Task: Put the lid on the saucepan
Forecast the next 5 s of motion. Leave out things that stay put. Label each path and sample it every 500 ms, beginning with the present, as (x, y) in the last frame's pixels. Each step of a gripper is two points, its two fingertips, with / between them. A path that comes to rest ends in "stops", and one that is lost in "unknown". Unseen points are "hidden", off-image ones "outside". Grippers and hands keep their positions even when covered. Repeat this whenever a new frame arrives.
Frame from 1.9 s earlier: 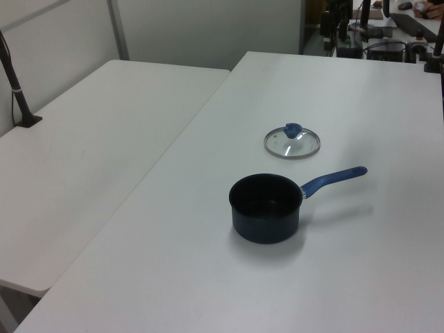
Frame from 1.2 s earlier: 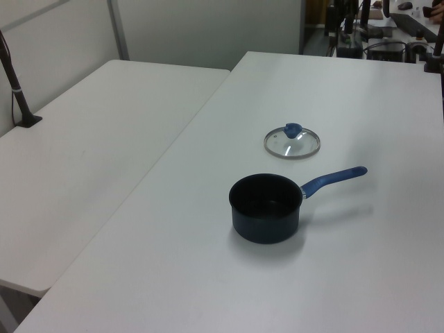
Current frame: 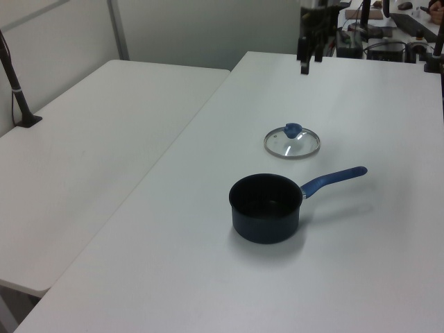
glass lid with blue knob: (292, 142) (292, 142) (292, 142) (292, 141) (293, 141) (293, 141) (293, 141) (293, 141) (293, 141) (292, 136) (298, 113)
gripper: (317, 65)/(304, 76) (301, 97)/(290, 110) (292, 120)/(281, 134) (292, 126)/(282, 140) (295, 123)/(284, 137) (296, 121)/(285, 135) (296, 124)/(287, 136) (296, 126)/(288, 137) (295, 127)/(288, 137) (295, 123)/(288, 133) (302, 98)/(294, 108)

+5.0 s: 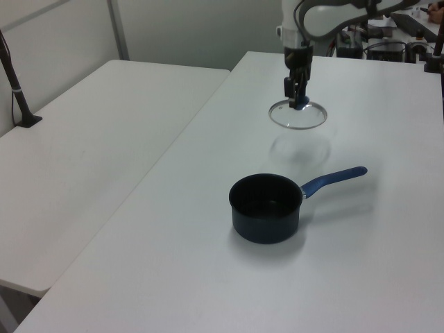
glass lid with blue knob: (298, 113) (307, 101) (293, 123) (284, 152) (276, 172) (269, 185) (263, 195) (260, 197) (259, 195) (264, 194) (266, 194)
gripper: (302, 98)/(294, 108) (310, 84)/(303, 94) (296, 105)/(288, 117) (285, 133)/(277, 147) (278, 153)/(271, 168) (270, 166)/(263, 181) (264, 177)/(256, 193) (262, 177)/(255, 193) (262, 175)/(254, 191) (265, 175)/(259, 191) (266, 174)/(261, 190)

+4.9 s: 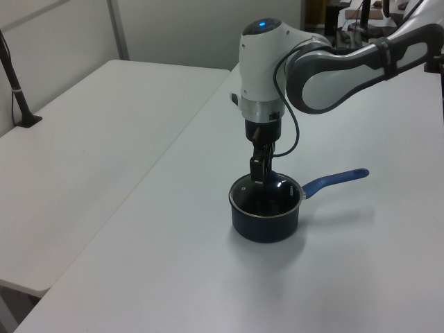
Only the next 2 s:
gripper: (266, 174)/(261, 190) (267, 174)/(261, 190) (267, 165)/(259, 187) (292, 123)/(283, 141) (313, 84)/(303, 99)

